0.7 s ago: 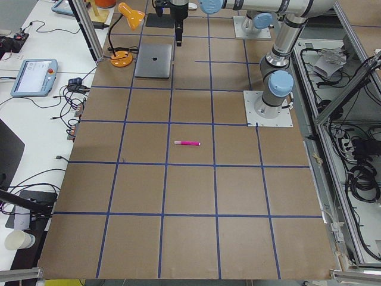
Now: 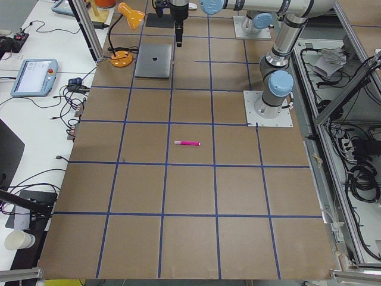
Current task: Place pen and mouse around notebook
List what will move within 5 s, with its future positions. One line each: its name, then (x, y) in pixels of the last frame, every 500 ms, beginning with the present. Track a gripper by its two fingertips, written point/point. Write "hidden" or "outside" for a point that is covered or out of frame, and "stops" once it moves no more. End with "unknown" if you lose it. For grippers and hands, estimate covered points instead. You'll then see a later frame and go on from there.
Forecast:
pink pen: (188, 143) (188, 143) (188, 143) (188, 143) (187, 143) (186, 141) (183, 130) (180, 107) (183, 86) (186, 65) (189, 62)
white computer mouse: (189, 7) (189, 7) (189, 7) (189, 7) (189, 7) (189, 7) (189, 6) (185, 7) (176, 10) (167, 14) (165, 17)
right gripper: (179, 47)/(179, 43) (181, 88)/(181, 83) (182, 129)/(183, 124) (184, 140)/(185, 135) (186, 146)/(187, 142) (185, 144)/(186, 140) (183, 131)/(182, 129) (182, 108)/(180, 106) (185, 87)/(182, 86) (188, 66)/(185, 65) (190, 62)/(187, 61)
left gripper: outside outside outside outside (189, 8)/(189, 4) (189, 9)/(189, 5) (189, 8)/(189, 5) (185, 9)/(185, 6) (176, 13)/(176, 9) (167, 16)/(167, 13) (164, 19)/(164, 15)

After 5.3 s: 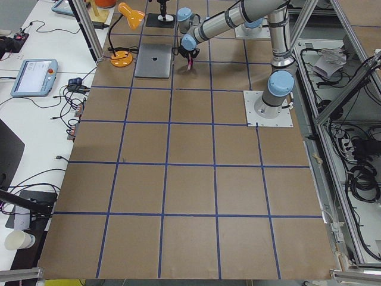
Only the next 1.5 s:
right gripper: (192, 63)/(189, 62) (189, 59)/(187, 57) (187, 56)/(186, 52) (185, 54)/(185, 49)

